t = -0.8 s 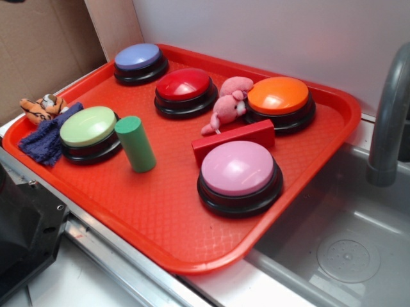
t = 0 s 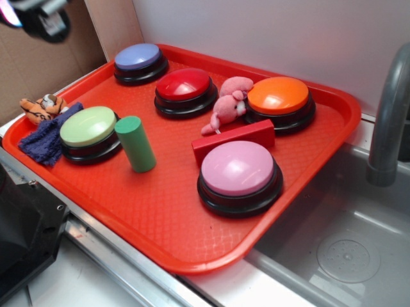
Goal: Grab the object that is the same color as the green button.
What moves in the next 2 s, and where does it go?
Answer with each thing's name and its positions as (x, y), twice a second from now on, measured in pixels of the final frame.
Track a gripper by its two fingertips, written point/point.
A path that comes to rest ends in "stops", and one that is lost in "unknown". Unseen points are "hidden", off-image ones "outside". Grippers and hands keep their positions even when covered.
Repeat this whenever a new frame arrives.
green cylinder: (136, 145) (136, 145) (136, 145) (133, 137) (125, 104)
black robot gripper: (15, 26)/(60, 40) (73, 80)/(118, 98) (111, 123)/(155, 145) (120, 130)/(160, 152) (113, 100)/(150, 118)

